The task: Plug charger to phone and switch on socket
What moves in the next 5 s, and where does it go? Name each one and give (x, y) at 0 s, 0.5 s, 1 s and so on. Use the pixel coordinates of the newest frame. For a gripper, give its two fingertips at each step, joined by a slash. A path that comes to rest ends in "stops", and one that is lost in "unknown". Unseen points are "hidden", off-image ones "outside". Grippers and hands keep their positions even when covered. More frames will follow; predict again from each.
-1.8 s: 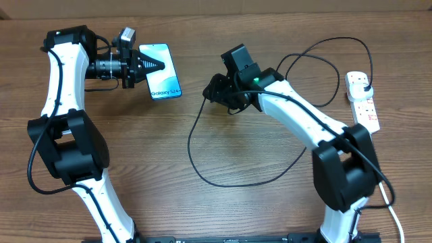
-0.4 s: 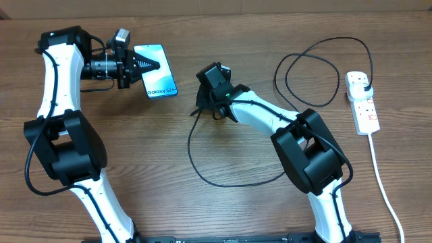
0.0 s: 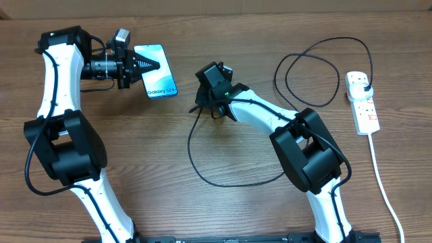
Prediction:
Galaxy smartphone with blue screen: (155, 71) (155, 72) (155, 72) (155, 72) (155, 72) (156, 74) (172, 76) (180, 71) (185, 64) (195, 67) (201, 68)
robot's left gripper: (159, 65)/(159, 65) (159, 66)/(159, 65) (159, 66)/(159, 65) (159, 66)/(159, 65) (159, 66)/(159, 65) (159, 69)/(159, 69) (175, 71)/(175, 71) (187, 61)/(187, 61) (187, 57)/(187, 57) (200, 61)/(200, 61) (204, 62)/(204, 62)
robot's right gripper: (204, 96)/(211, 98) (217, 106)/(217, 106) (226, 110)/(226, 110) (222, 115)/(224, 115) (220, 116)/(220, 116) (217, 105)/(217, 105) (229, 91)/(229, 91) (226, 118)/(226, 118) (205, 121)/(205, 121) (200, 118)/(200, 118) (202, 122)/(202, 122)

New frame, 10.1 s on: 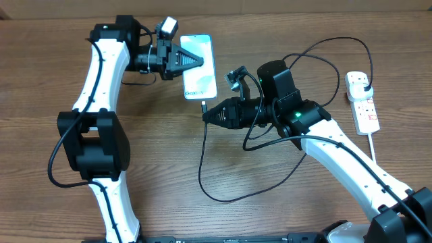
Galaxy smartphone with blue screen: (198, 67) (204, 68) (203, 66) (204, 65) (204, 65) (203, 65) (202, 64) (202, 64) (203, 65) (206, 65) (208, 66)
robot's left gripper: (203, 61)/(203, 61) (208, 63)/(208, 63) (208, 60)/(208, 60) (208, 60)/(208, 59) (208, 59)/(208, 59) (208, 59)/(208, 59) (206, 58)/(206, 58) (206, 58)/(206, 58) (209, 59)/(209, 59) stops
robot's right gripper: (206, 118)/(206, 118) (205, 118)/(205, 118) (207, 115)/(207, 115) (207, 114)/(207, 114) (207, 114)/(207, 114) (207, 114)/(207, 114) (209, 111)/(209, 111) stops

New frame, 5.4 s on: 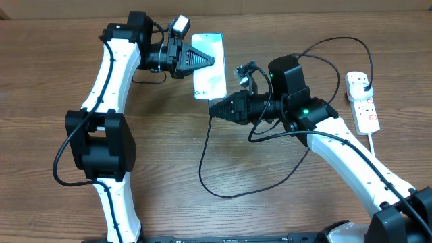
Galaxy smartphone with blue screen: (209, 66) (206, 71) (198, 82) (196, 95) (196, 109) (198, 113) stops
black charger cable: (286, 113) (285, 115) (283, 118) (284, 122) (286, 125) stops
robot's left gripper: (214, 61)/(214, 61) (213, 65)/(213, 64) (201, 79)/(202, 79) (200, 98)/(200, 98) (198, 110)/(199, 109) (193, 113)/(203, 106) (190, 113)/(202, 106) (174, 113)/(190, 107) (160, 104)/(179, 100) (155, 67)/(187, 64) (156, 67)/(187, 65)
robot's right gripper: (212, 110)/(212, 110) (219, 104)/(222, 105) (220, 105)/(233, 110) (224, 111)/(240, 117) (225, 112)/(242, 117) (225, 112)/(243, 118) (226, 113)/(245, 119) (233, 118)/(253, 123) (249, 123)/(260, 126) (308, 104)/(308, 104) (385, 92)/(385, 92)

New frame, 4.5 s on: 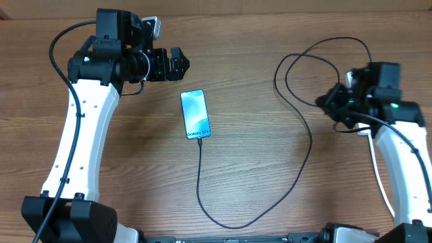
robot's right gripper: (314, 103)/(314, 103) (387, 93)/(387, 93) (392, 103)/(392, 103) (380, 102)/(380, 102) (373, 100)/(373, 100) stops

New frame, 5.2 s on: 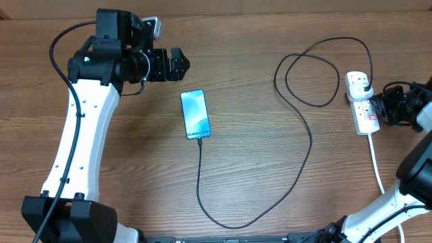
robot's right gripper: (369, 100)/(369, 100) (369, 101)/(369, 101) (367, 102)/(367, 102) (381, 111)/(381, 111) (384, 83)/(384, 83) (321, 114)/(321, 114) (324, 141)/(337, 144) (318, 143)/(354, 152) (317, 115)/(358, 112) (314, 120)/(353, 116) (305, 134)/(341, 128)

